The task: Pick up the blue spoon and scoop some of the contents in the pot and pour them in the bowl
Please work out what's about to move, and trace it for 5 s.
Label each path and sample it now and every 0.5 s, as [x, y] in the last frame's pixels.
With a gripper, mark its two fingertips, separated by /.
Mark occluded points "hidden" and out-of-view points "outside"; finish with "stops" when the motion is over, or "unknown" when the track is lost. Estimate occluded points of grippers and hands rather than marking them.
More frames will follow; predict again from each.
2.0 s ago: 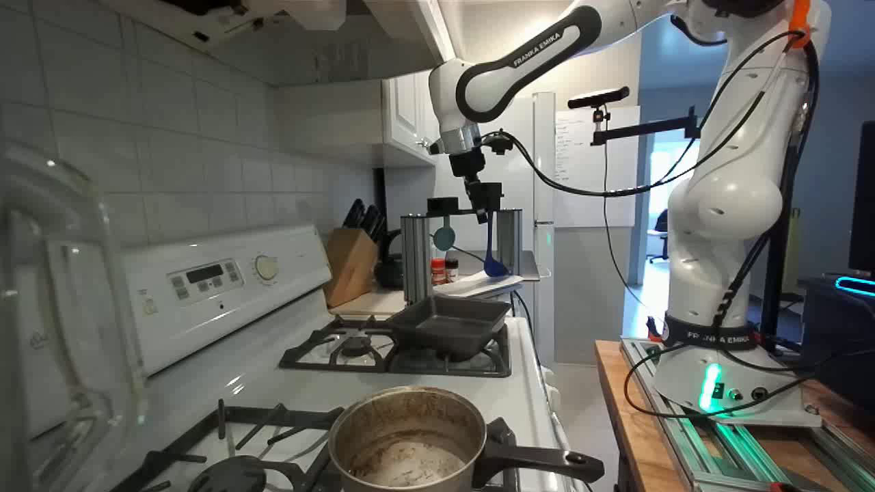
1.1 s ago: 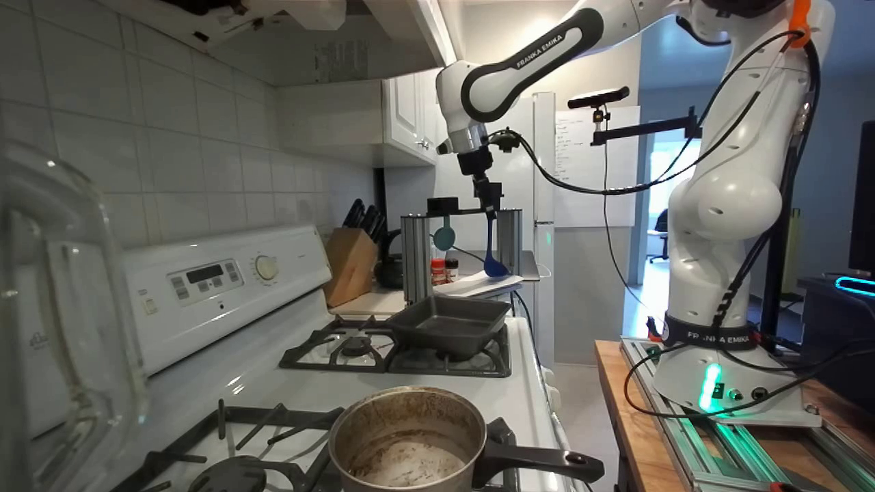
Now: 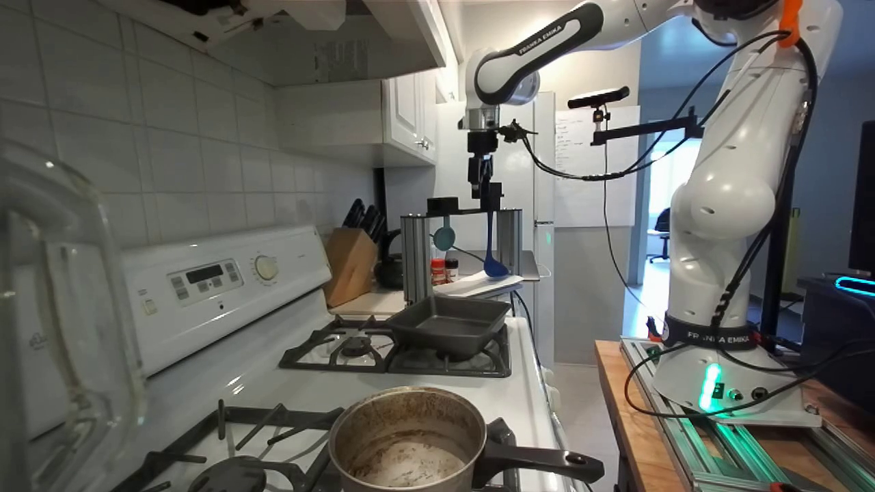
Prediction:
gripper: [486, 193]/[477, 199] [477, 193]/[458, 197] [465, 193]/[443, 196] [467, 197]/[444, 200] [466, 198]/[444, 201] [465, 201]/[442, 203] [463, 203]/[441, 205] [460, 204]/[437, 206] [458, 207]/[437, 209] stops

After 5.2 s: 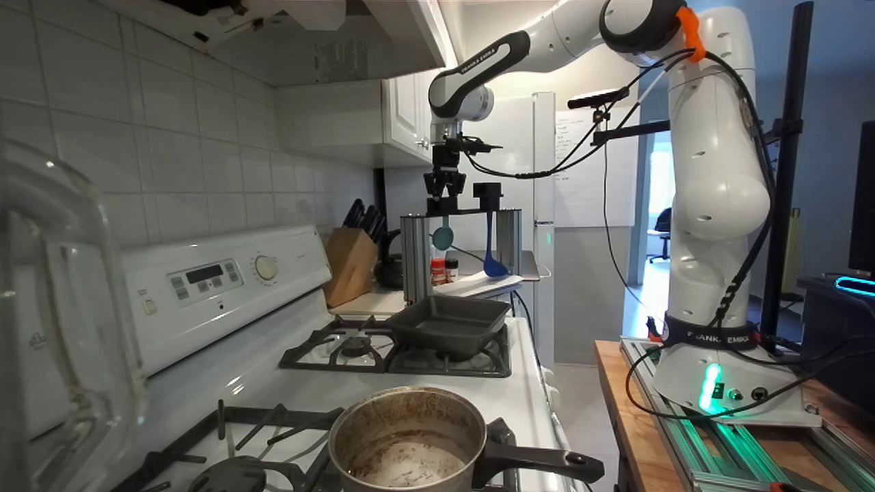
teal spoon with black block handle: [443, 223] [443, 223] [445, 222] [453, 223] [466, 227] [479, 230] [487, 231] [493, 235] [494, 241] [482, 251] [475, 261]
gripper: [452, 209]/[441, 210] [452, 208]/[441, 209] [454, 207]/[443, 208] [462, 208]/[451, 209] [470, 209]/[460, 209] [486, 216]/[477, 216] [495, 216]/[486, 216] [501, 217]/[492, 217] [503, 222]/[500, 224] [482, 229]/[485, 233] [472, 236]/[483, 241]

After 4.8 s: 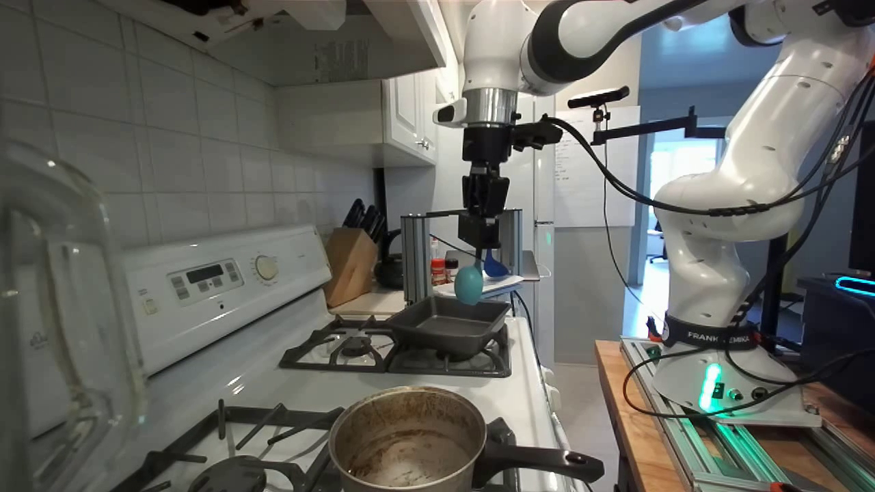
teal spoon with black block handle: [474, 257] [475, 267] [476, 277] [445, 304] [404, 320] [395, 342] [393, 365] [398, 378] [412, 381] [415, 385] [416, 390]
gripper: [474, 234]/[483, 239] [472, 237]/[483, 242] [472, 248]/[486, 252] [443, 273]/[463, 279] [406, 285]/[423, 290] [394, 304]/[408, 308] [391, 326]/[406, 333] [398, 345]/[417, 357] [404, 339]/[429, 353] [402, 345]/[429, 360] [396, 355]/[426, 371]

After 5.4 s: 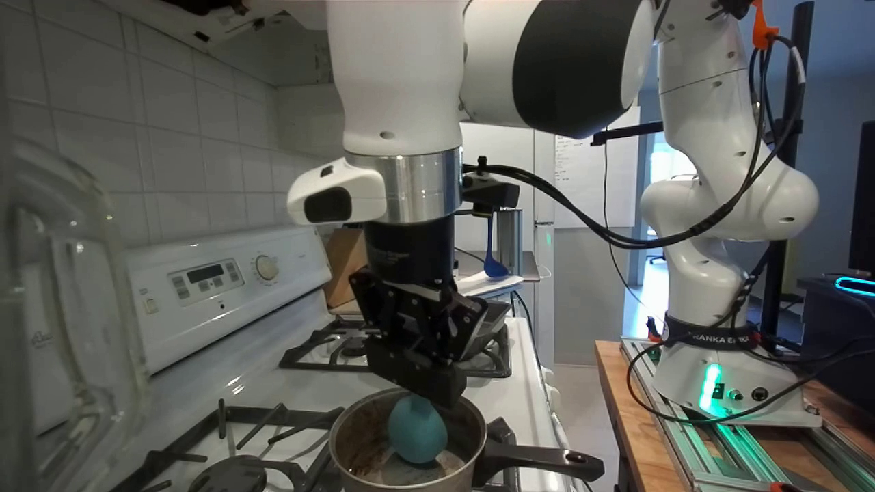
teal spoon with black block handle: [417, 394] [417, 398] [413, 395] [415, 386] [419, 375] [405, 363] [394, 332] [400, 287] [428, 266] [456, 245] [465, 232]
gripper: [398, 358]/[432, 374] [400, 363]/[436, 380] [395, 362]/[433, 379] [398, 356]/[438, 372] [408, 350]/[448, 365] [407, 346]/[445, 356] [405, 326]/[440, 334] [416, 268]/[446, 277] [435, 228]/[463, 236] [452, 230]/[480, 236] [457, 223]/[484, 230]

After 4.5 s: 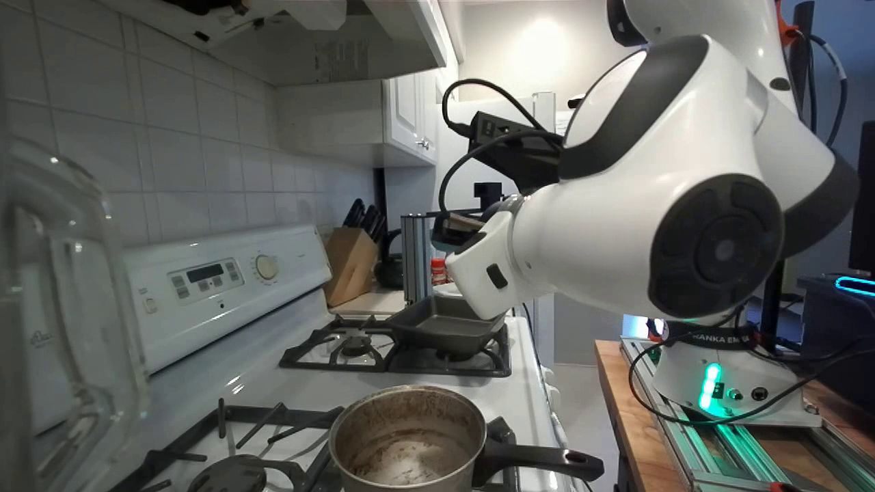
teal spoon with black block handle: [458, 243] [465, 233] [465, 238] [459, 250] [460, 251] [460, 252] [457, 256] [451, 264] [429, 267] [436, 272] [437, 274]
gripper: [452, 229]/[480, 235] [457, 223]/[483, 230] [453, 225]/[478, 233] [448, 234]/[471, 243] [454, 235]/[474, 245] [456, 228]/[472, 239] [456, 238]/[465, 249] [456, 246]/[459, 257] [441, 236]/[437, 244] [446, 246]/[443, 253] [448, 247]/[445, 255]

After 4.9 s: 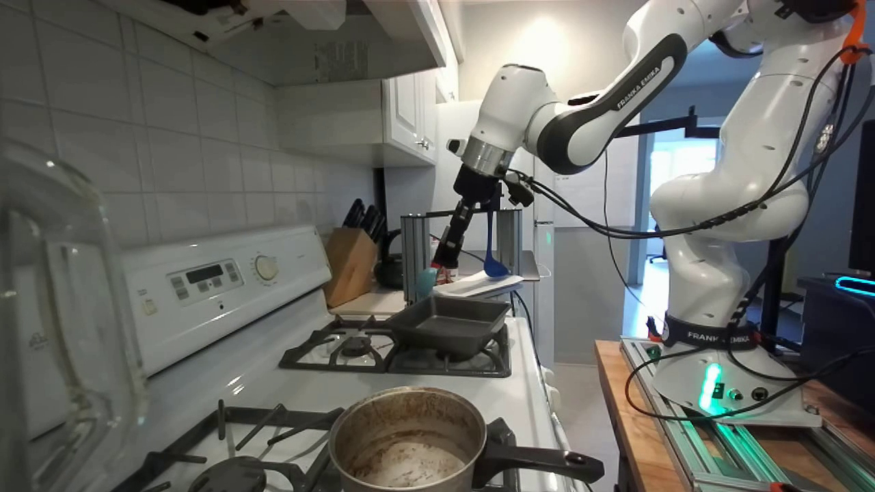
teal spoon with black block handle: [436, 273] [443, 275] [455, 271] [474, 253] [474, 230] [480, 225] [476, 227] [466, 226] stops
gripper: [447, 246]/[444, 254] [453, 254]/[450, 261] [465, 250]/[462, 257] [485, 236]/[480, 239] [485, 215]/[477, 214] [491, 209]/[481, 209] [485, 212]/[474, 212] [475, 211]/[464, 212] stops

